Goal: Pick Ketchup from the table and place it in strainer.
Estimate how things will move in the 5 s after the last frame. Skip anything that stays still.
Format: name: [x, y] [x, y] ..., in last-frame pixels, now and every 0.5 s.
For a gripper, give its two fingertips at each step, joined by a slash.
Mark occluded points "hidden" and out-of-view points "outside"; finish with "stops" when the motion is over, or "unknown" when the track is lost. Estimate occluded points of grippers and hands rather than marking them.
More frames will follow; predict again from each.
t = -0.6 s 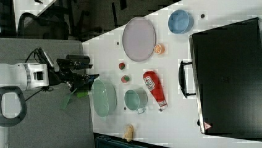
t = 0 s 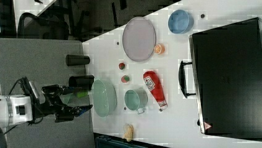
red ketchup bottle: [155, 88] [155, 88] [155, 88] [155, 88] [155, 89] [153, 88] [144, 83] [124, 86] [101, 92] [84, 97] [95, 98]
robot gripper: [87, 90]/[93, 106] [111, 93]/[119, 101] [131, 92]/[141, 95] [136, 83]/[147, 83] [145, 85]/[156, 85] [150, 89]/[162, 89] [143, 84]/[154, 84] [123, 88]/[134, 88] [100, 93]/[110, 93] [83, 98]/[92, 98] [92, 99]/[100, 99]

